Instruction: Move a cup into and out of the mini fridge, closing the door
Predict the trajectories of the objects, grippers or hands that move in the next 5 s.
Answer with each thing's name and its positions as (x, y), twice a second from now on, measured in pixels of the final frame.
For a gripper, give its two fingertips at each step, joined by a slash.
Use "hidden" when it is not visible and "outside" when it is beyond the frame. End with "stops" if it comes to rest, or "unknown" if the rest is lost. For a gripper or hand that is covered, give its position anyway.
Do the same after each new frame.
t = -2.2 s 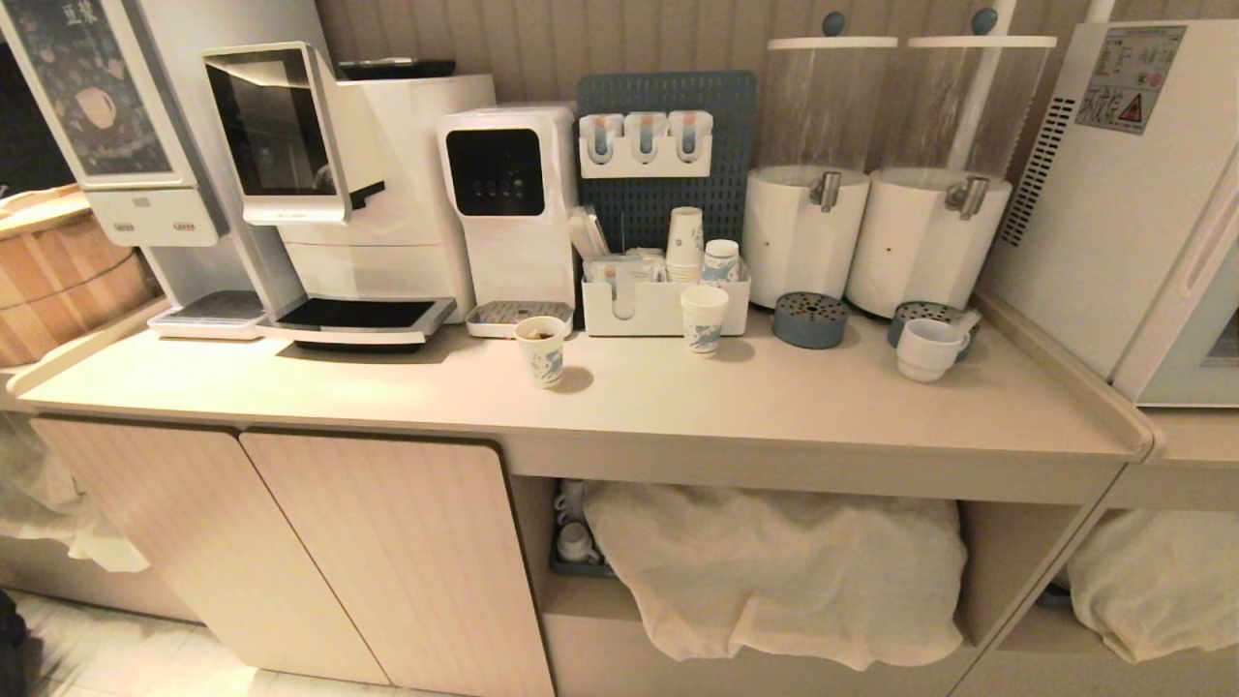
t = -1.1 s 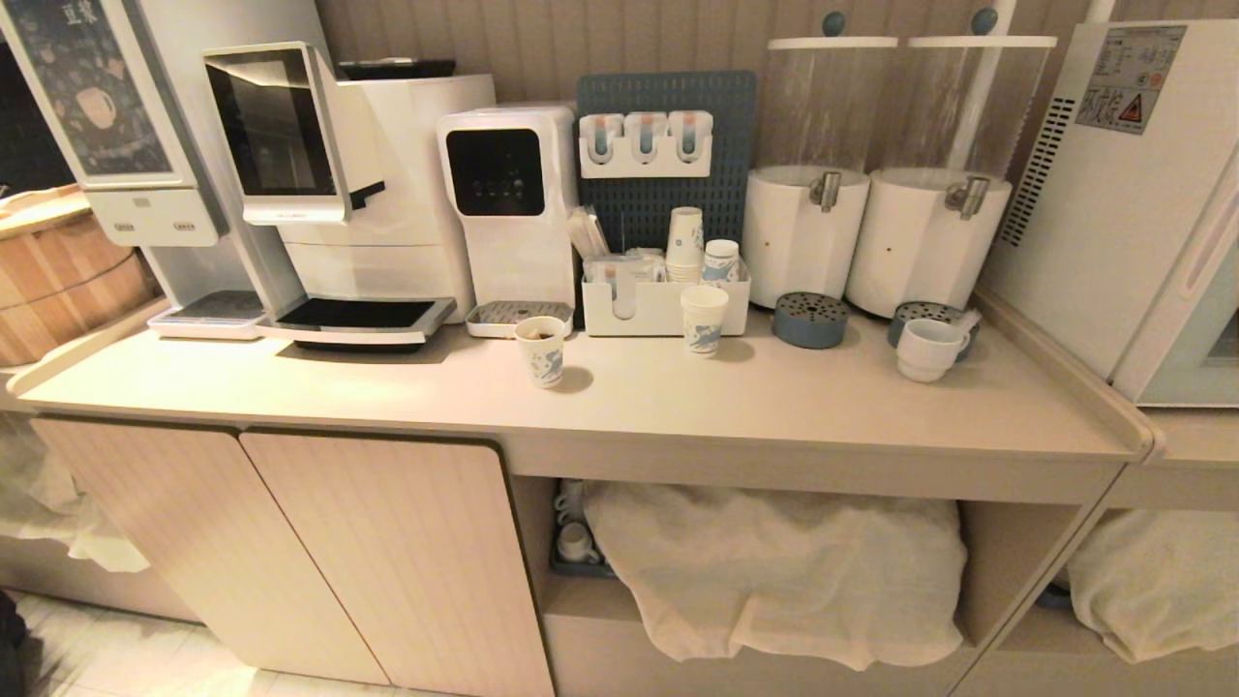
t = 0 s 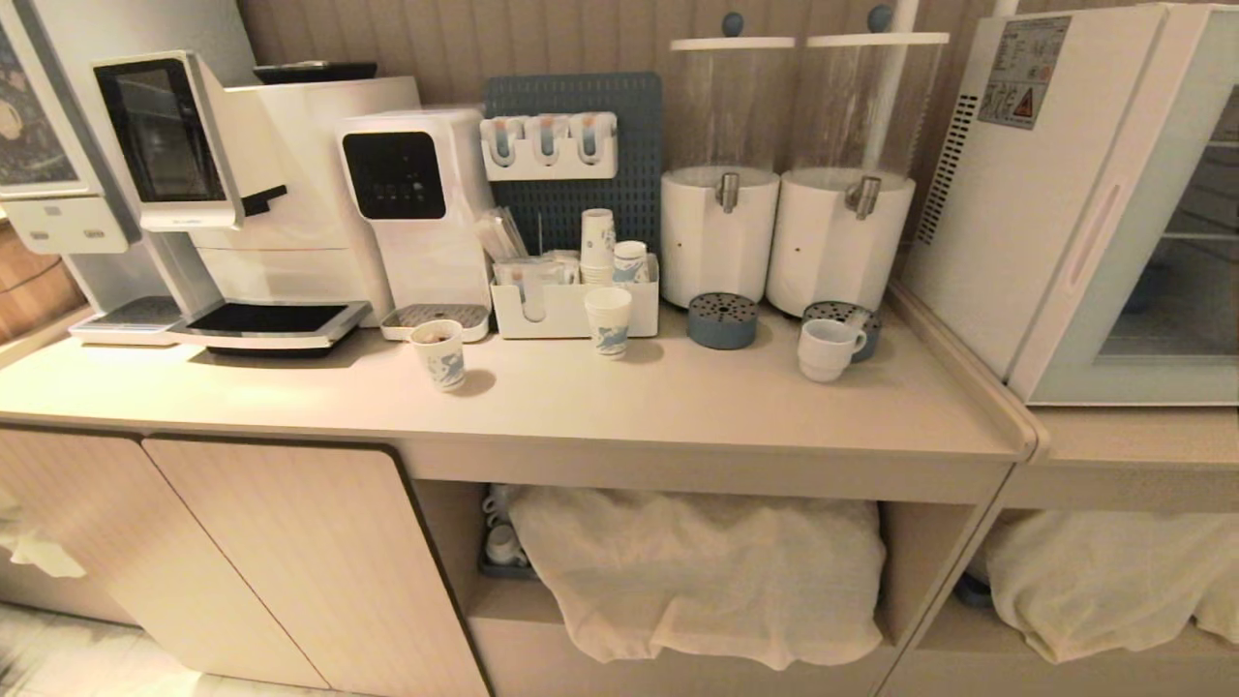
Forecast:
glass mini fridge door: (1152, 223) (1111, 216) (1070, 210) (1004, 209) (934, 209) (866, 210) (809, 210) (771, 211) (771, 211) (776, 215) (794, 228)

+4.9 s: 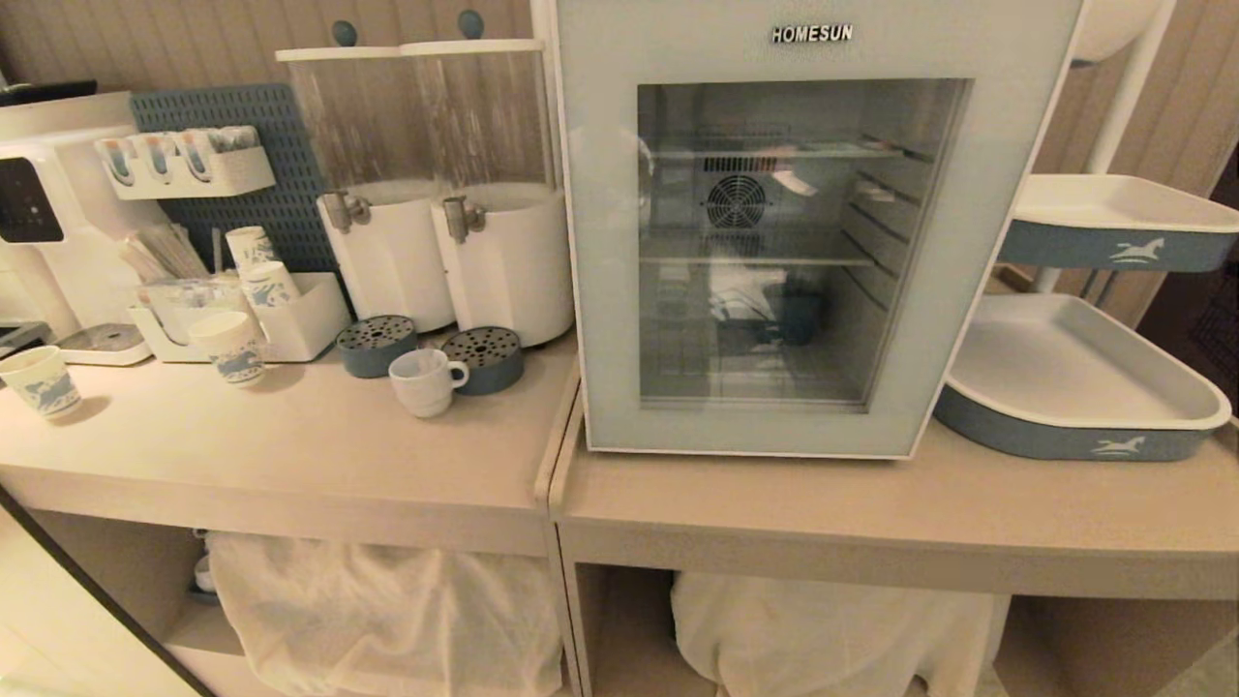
robot's left gripper: outside outside outside outside (114, 270)/(116, 270) (316, 244)/(316, 244) (401, 298)/(400, 299) (442, 304)/(442, 306) (487, 295)/(481, 324) (509, 288)/(503, 331) (543, 293)/(536, 340)

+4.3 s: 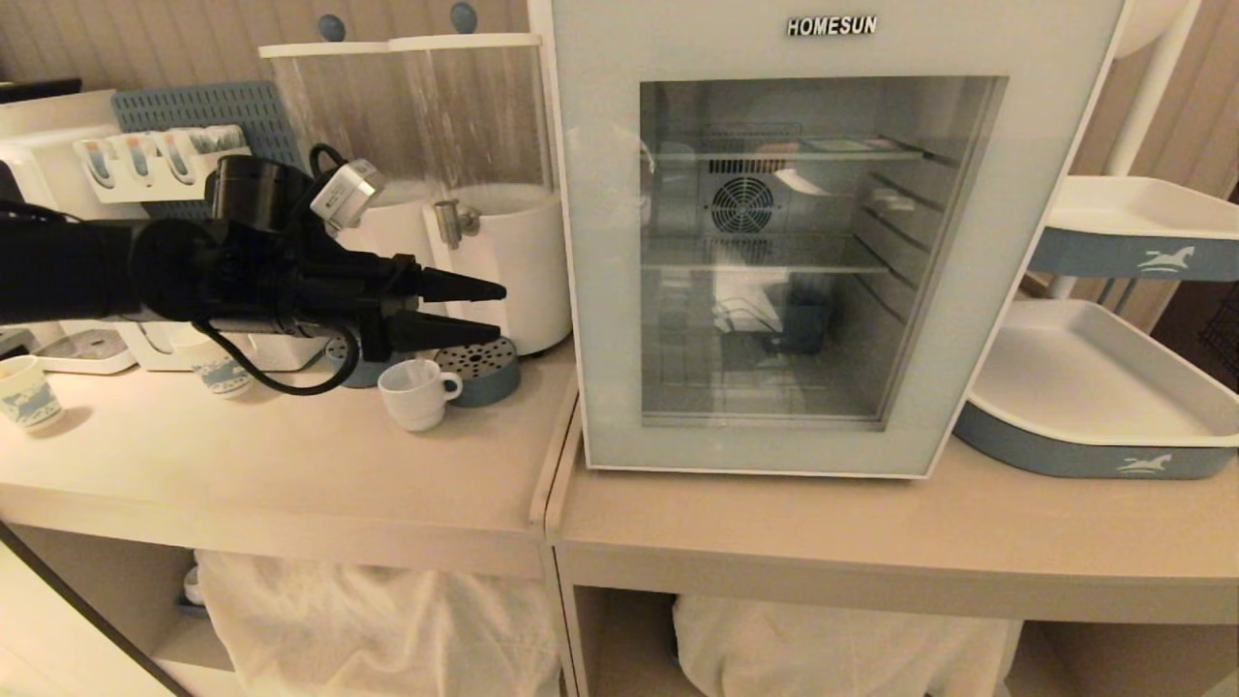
glass mini fridge door: (803, 234) (803, 234) (803, 234) (804, 234) (806, 235) (808, 237) (810, 239) (814, 243) (829, 259) (892, 303) (1055, 348)
robot's left gripper: (501, 289)/(495, 329) (531, 293)/(524, 339) (560, 300)/(553, 348) (573, 305)/(568, 354) (581, 301)/(578, 352) (593, 302)/(589, 353) (593, 307)/(587, 359) (592, 316)/(583, 374) (614, 345)/(596, 428) (725, 413)/(710, 598) (843, 585)/outside

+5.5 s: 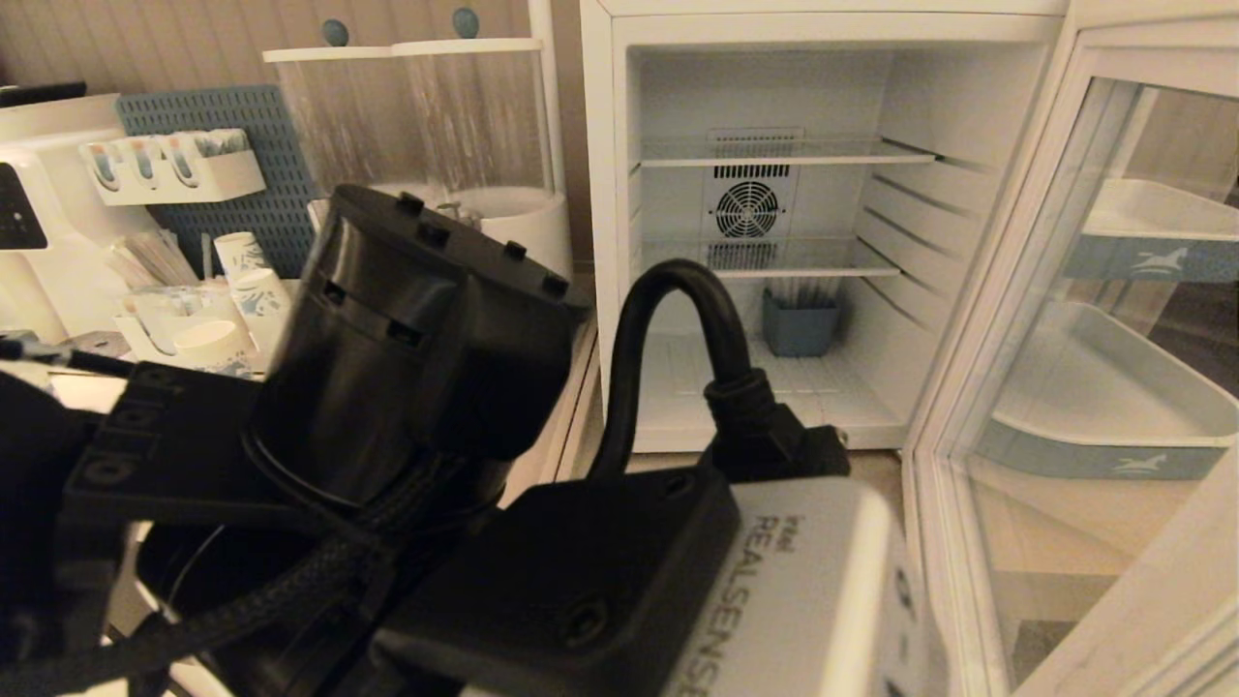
robot's left gripper: outside outside (617, 480)/(720, 695) (405, 302)/(478, 328) (326, 270)/(330, 271) (142, 256)/(148, 256) outside outside outside outside outside

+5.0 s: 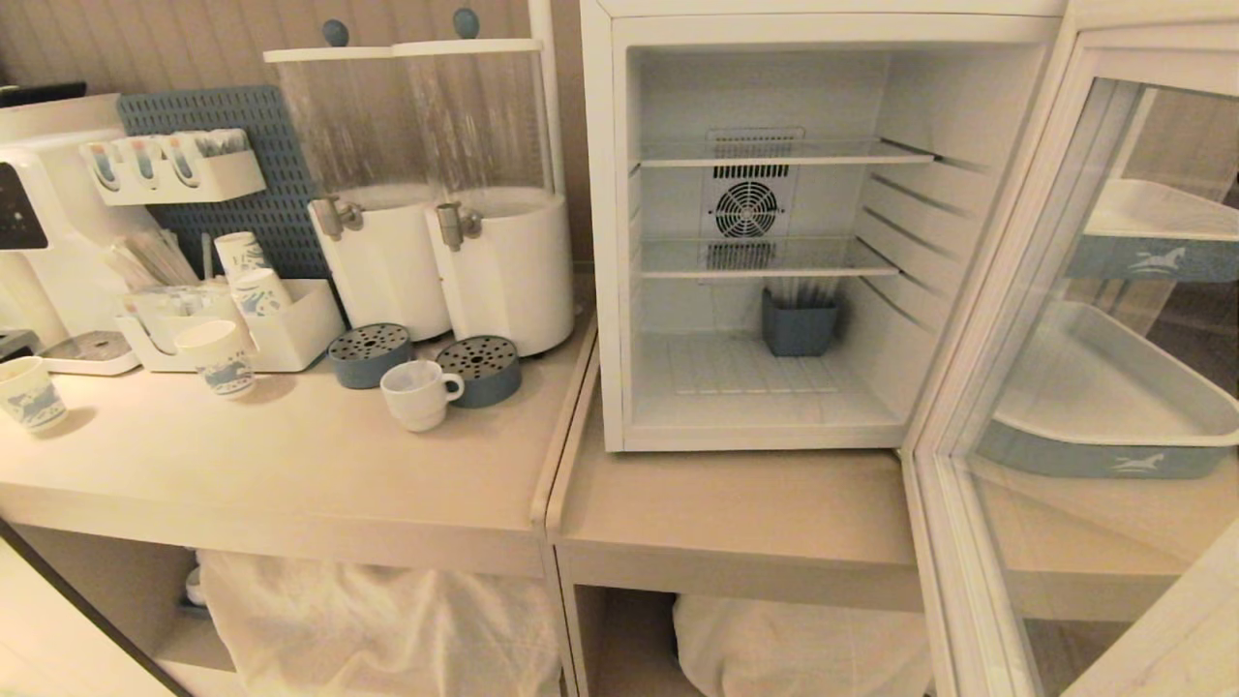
glass mini fridge door: (1098, 358) (1095, 357) (1061, 339) (1024, 316) (1039, 315) (1097, 314) (1129, 317) (1162, 324) (1191, 346) (1212, 359) (1232, 367)

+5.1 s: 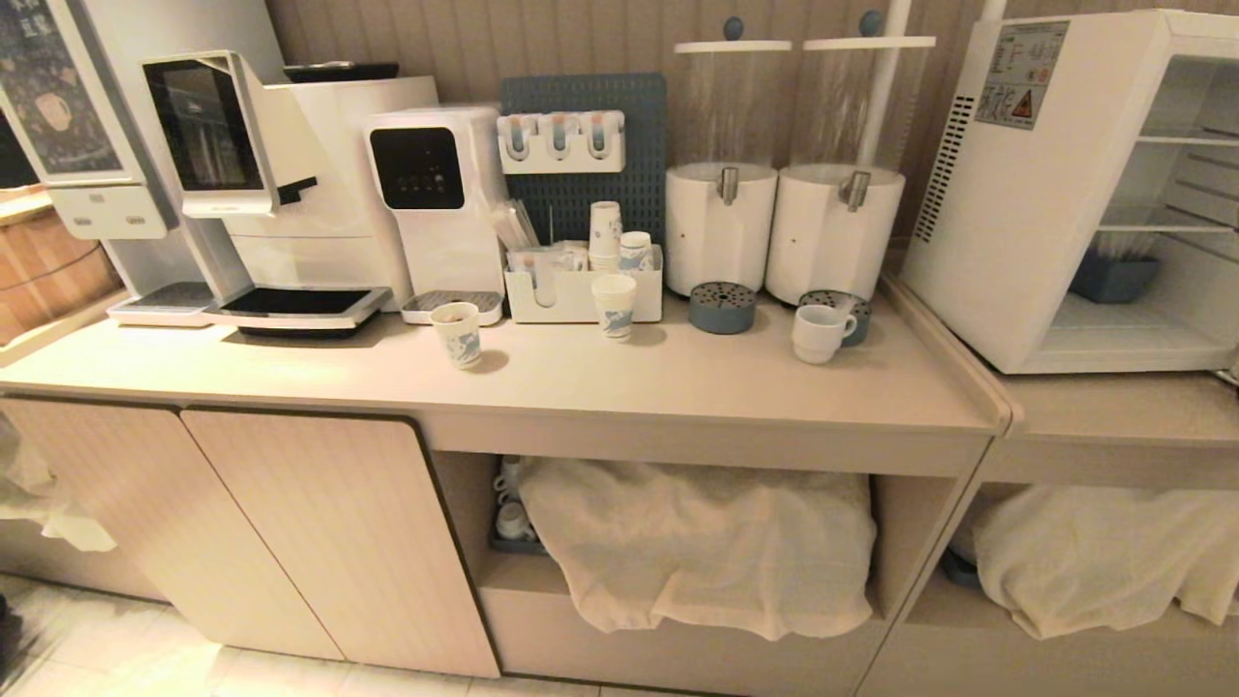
robot's right gripper: outside outside outside outside outside outside outside outside (1141, 374)/(1143, 375) (1001, 389)/(1002, 388) (998, 367)/(999, 367)

